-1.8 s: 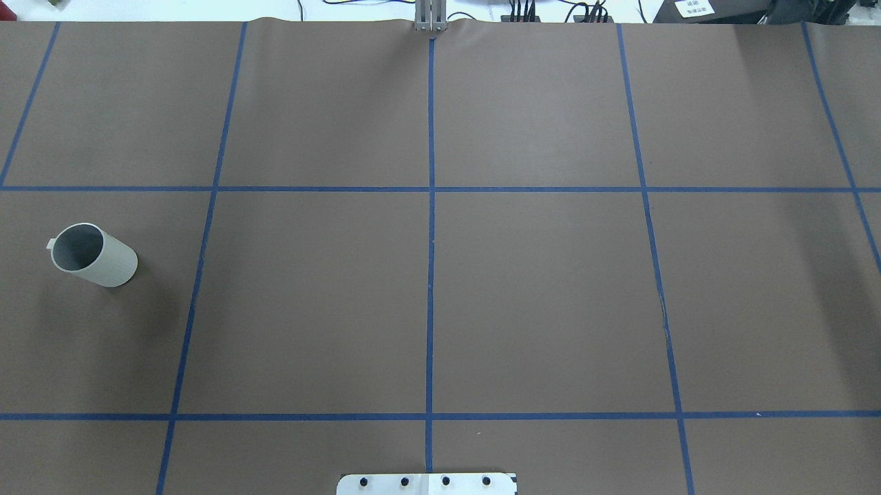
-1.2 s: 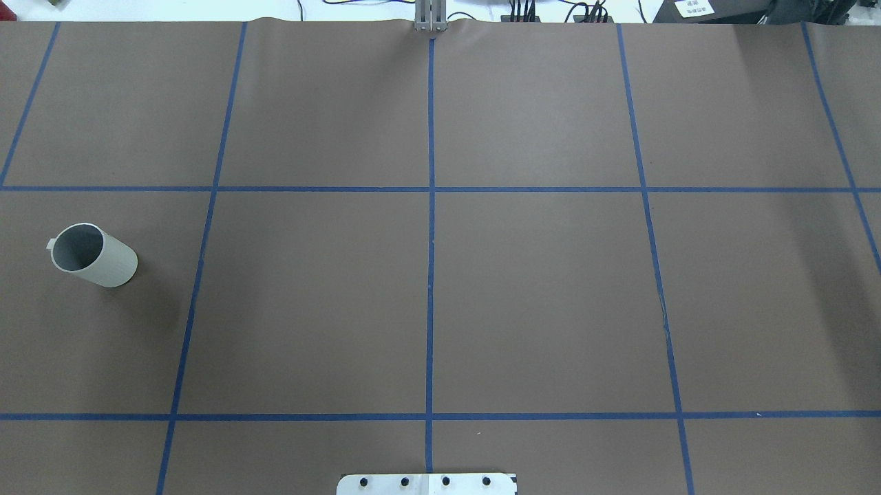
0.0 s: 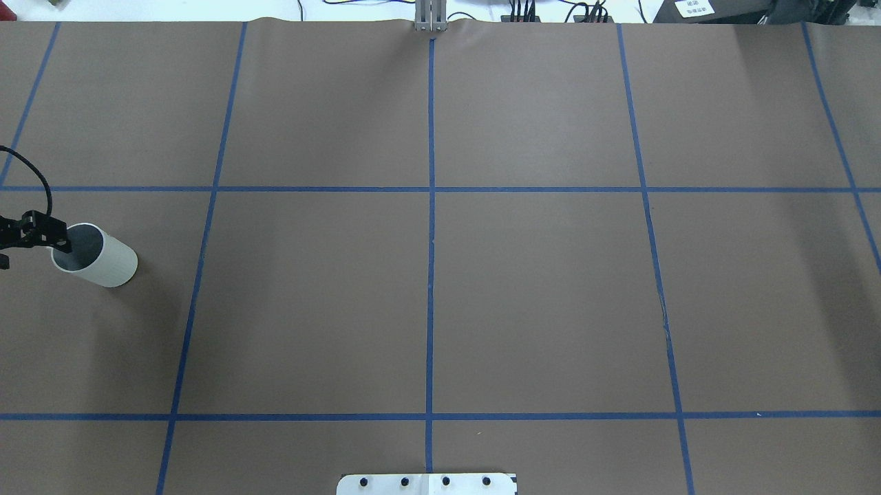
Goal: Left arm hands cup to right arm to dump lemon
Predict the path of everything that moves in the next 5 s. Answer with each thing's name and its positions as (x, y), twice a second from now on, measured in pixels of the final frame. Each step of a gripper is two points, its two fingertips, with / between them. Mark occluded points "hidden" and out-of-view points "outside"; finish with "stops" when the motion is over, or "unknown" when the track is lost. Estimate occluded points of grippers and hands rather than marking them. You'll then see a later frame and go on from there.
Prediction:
white mug: (95, 256) (95, 256) (96, 263) (94, 229) (141, 161) (217, 97) (299, 71) (363, 67) (394, 58) (425, 82) (454, 107)
robot's left gripper: (11, 262)/(68, 248) (26, 270)/(80, 257) (59, 267)/(65, 265) (56, 235)/(58, 234) (98, 166)/(101, 165) (175, 99)/(177, 98) (265, 69)/(267, 68) (332, 67)/(334, 66) (366, 58)/(368, 57) (394, 81)/(396, 80) (425, 105)/(427, 104)
robot's right gripper: outside outside outside outside outside (789, 93)/(837, 73) (679, 86)/(723, 65) (601, 103)/(639, 76) (528, 158)/(565, 123) (505, 175)/(543, 138) (488, 185)/(525, 148)

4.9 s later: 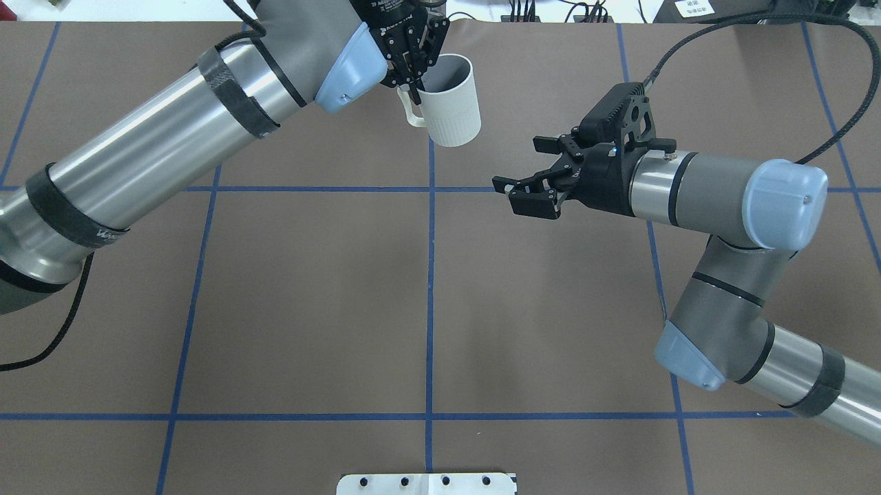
white mug: (447, 100) (469, 124) (486, 139) (496, 145) (504, 151) (508, 151) (509, 151) (509, 150) (524, 144) (622, 114) (769, 113)
robot's left gripper: (418, 100)/(420, 99) (442, 124)/(444, 123) (454, 139)/(456, 138) (465, 144)/(467, 143) (474, 153)/(476, 152) (478, 154)/(480, 153) (478, 154)/(480, 153) (461, 160)/(495, 144) (441, 145)/(505, 112) (426, 128)/(489, 94) (409, 118)/(473, 82)
robot's right gripper: (495, 182)/(532, 145) (481, 188)/(518, 150) (484, 183)/(522, 146) (485, 181)/(523, 145) (484, 183)/(522, 146) (484, 183)/(521, 147) (483, 181)/(518, 148) (485, 180)/(519, 147) (495, 176)/(530, 144) (591, 140)/(628, 114) (731, 132)/(775, 114)

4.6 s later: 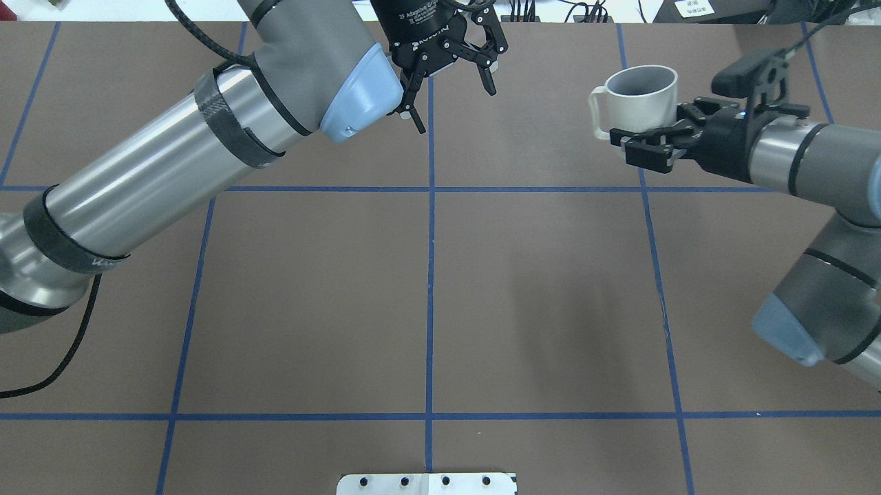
white mug: (641, 109) (793, 114) (878, 96) hidden hidden hidden hidden hidden hidden hidden hidden
robot's left gripper: (424, 127)/(487, 93) (406, 113)/(469, 77) (350, 82)/(412, 46) (231, 104)/(292, 86) (196, 95)/(257, 82) (196, 94)/(258, 82) (196, 95)/(258, 84) stops
robot's right gripper: (612, 135)/(651, 111) (754, 133)/(799, 115) (872, 107)/outside outside outside outside outside outside outside outside outside

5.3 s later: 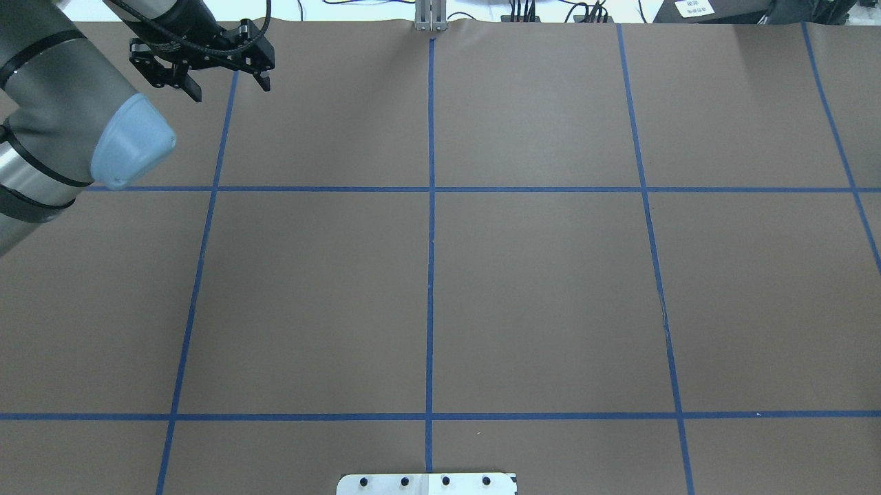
robot's left gripper: (203, 95)/(265, 86) (204, 94)/(266, 86) (207, 92)/(270, 85) (211, 92)/(274, 86) (216, 93)/(279, 88) (223, 92)/(287, 88) (224, 91)/(289, 87) (227, 88)/(292, 84) stops

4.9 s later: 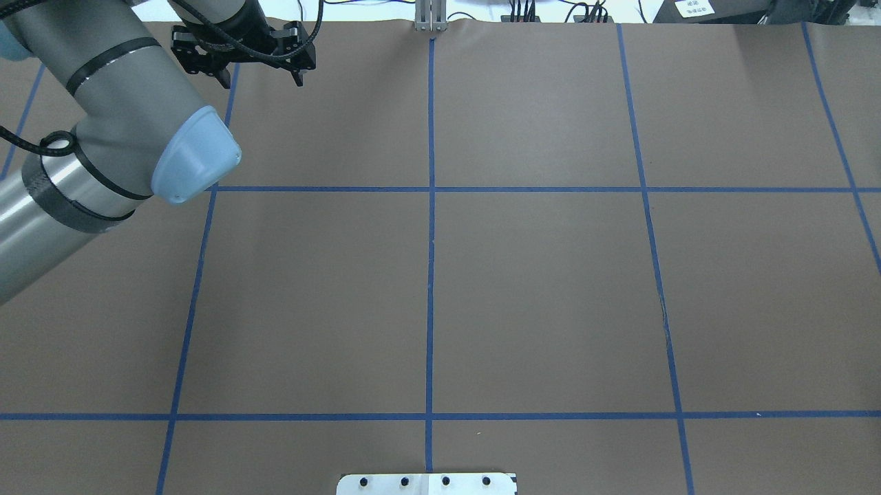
robot's left gripper: (231, 82)/(297, 80) (233, 82)/(298, 81) (234, 84)/(300, 83) (233, 84)/(299, 83) (233, 87)/(298, 86) (231, 90)/(296, 89) (231, 91)/(296, 90) (231, 92)/(296, 91) (232, 95)/(297, 94) (236, 102)/(300, 101) (247, 98)/(309, 91)

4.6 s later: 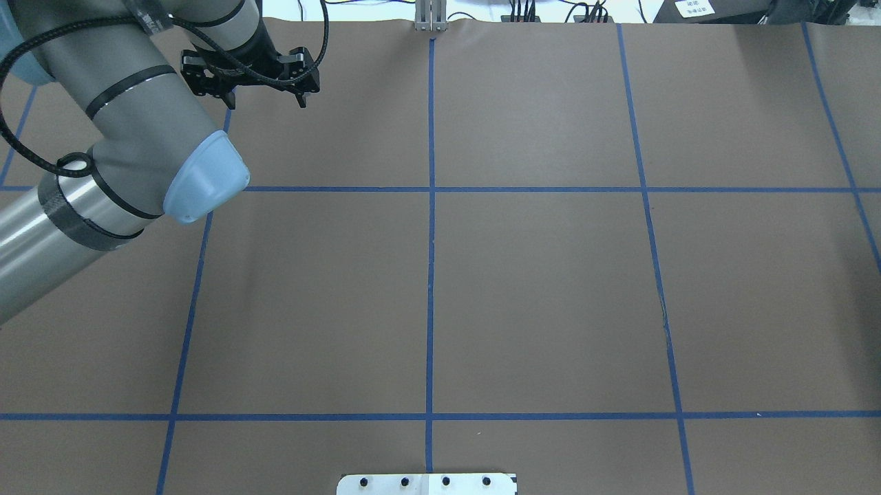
white mug: hidden hidden (741, 3) (658, 38) (553, 83) (513, 105) (486, 121) (459, 138) stops
robot's left gripper: (236, 102)/(300, 101) (250, 97)/(311, 89) (247, 92)/(305, 84) (247, 89)/(304, 72) (264, 87)/(324, 64) (293, 90)/(354, 66) (351, 113)/(414, 90) (370, 129)/(432, 107) (387, 142)/(443, 124) (404, 146)/(440, 135) (412, 146)/(435, 139)
robot's right gripper: outside outside outside (611, 33)/(660, 27) (521, 98)/(572, 86) (472, 134)/(523, 118) (436, 158)/(488, 140) (432, 163)/(484, 145) stops

